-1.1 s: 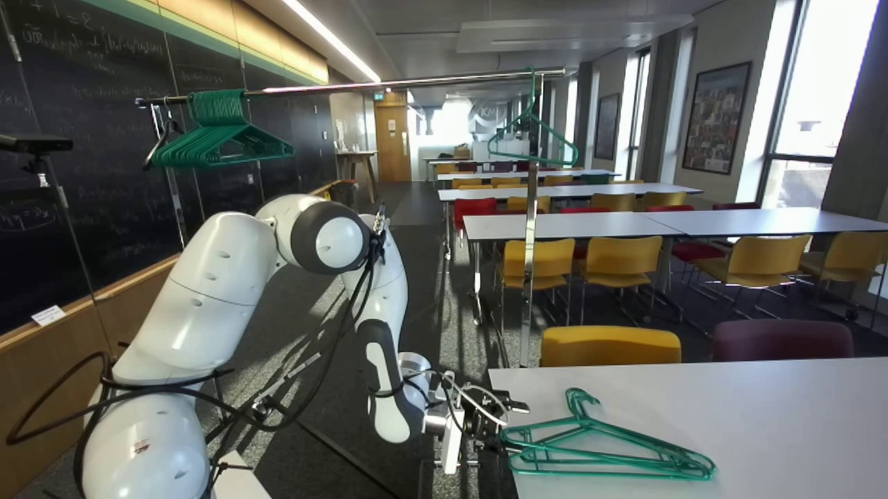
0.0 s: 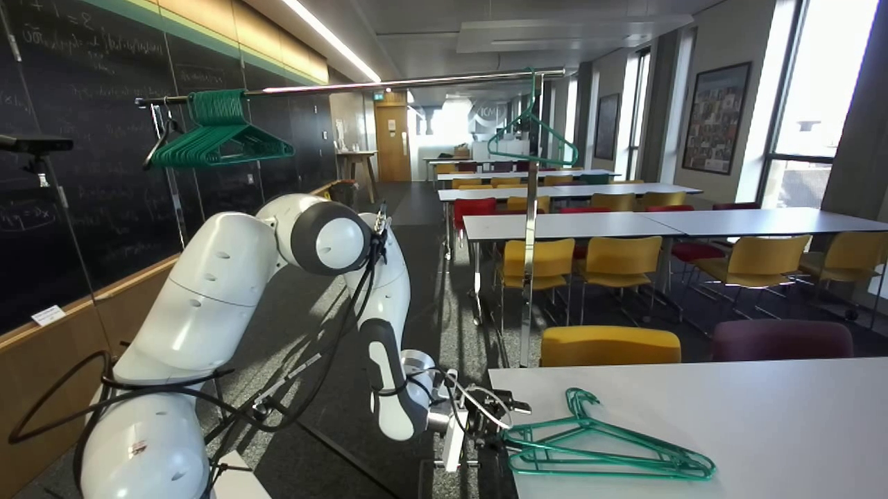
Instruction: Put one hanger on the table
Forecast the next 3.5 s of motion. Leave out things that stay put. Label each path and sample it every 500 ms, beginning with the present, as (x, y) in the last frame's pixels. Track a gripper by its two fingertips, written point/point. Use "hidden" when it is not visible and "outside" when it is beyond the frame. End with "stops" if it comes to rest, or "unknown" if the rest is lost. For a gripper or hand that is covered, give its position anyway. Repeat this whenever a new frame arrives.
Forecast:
gripper: (530, 410)/(522, 444) (525, 416)/(514, 449) (525, 416)/(514, 449) (521, 419)/(508, 450) (500, 424)/(481, 446) (484, 429)/(458, 438) (456, 437)/(426, 437) (446, 451)/(416, 448)

